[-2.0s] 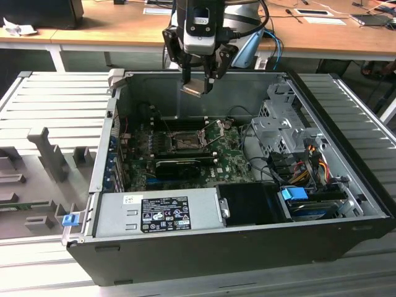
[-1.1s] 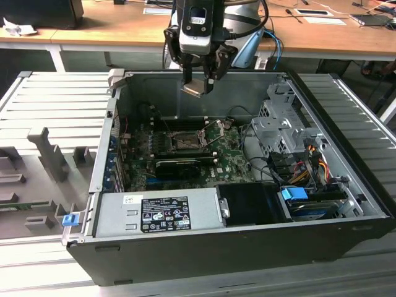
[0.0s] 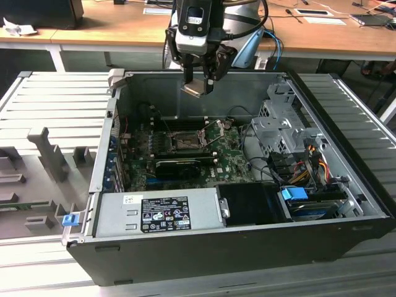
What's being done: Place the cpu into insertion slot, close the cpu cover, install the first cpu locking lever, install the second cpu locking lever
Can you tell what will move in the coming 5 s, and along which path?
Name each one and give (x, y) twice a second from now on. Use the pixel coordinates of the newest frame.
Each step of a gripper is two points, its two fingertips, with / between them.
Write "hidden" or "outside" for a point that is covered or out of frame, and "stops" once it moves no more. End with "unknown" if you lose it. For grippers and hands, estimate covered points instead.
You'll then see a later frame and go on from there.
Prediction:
square metal CPU chip: (196, 88) (196, 88) (196, 89) (197, 89) (197, 92) (197, 93) (198, 94) (198, 95) stops
gripper: (207, 92)/(190, 83) (207, 92)/(190, 83) (207, 92)/(191, 83) (207, 94)/(191, 84) (207, 96)/(191, 87) (207, 97)/(192, 87) (206, 100)/(194, 89) (206, 101)/(195, 89) stops

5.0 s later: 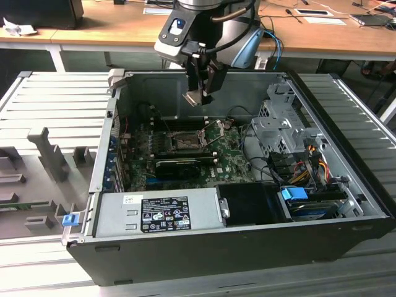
square metal CPU chip: (197, 97) (197, 98) (198, 99) (198, 100) (199, 101) (199, 102) (199, 104) (198, 107) (198, 109) (198, 112) (196, 117)
gripper: (205, 103)/(194, 91) (205, 103)/(195, 92) (204, 105)/(196, 93) (203, 106)/(198, 93) (203, 107)/(198, 95) (202, 108)/(198, 96) (202, 110)/(198, 97) (202, 111)/(199, 98) (201, 115)/(198, 102) (200, 119)/(198, 106) (199, 124)/(197, 111)

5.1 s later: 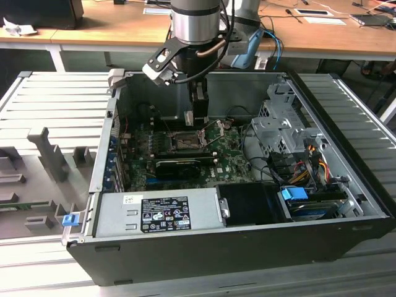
square metal CPU chip: (196, 118) (196, 120) (196, 122) (196, 123) (196, 124) (195, 126) (195, 131) (194, 133) (193, 135) stops
gripper: (199, 125)/(197, 112) (199, 128)/(196, 115) (199, 129)/(196, 116) (198, 130)/(196, 117) (198, 130)/(196, 117) (198, 132)/(196, 119) (198, 136)/(195, 123) (196, 142)/(194, 129) (196, 142)/(193, 129) stops

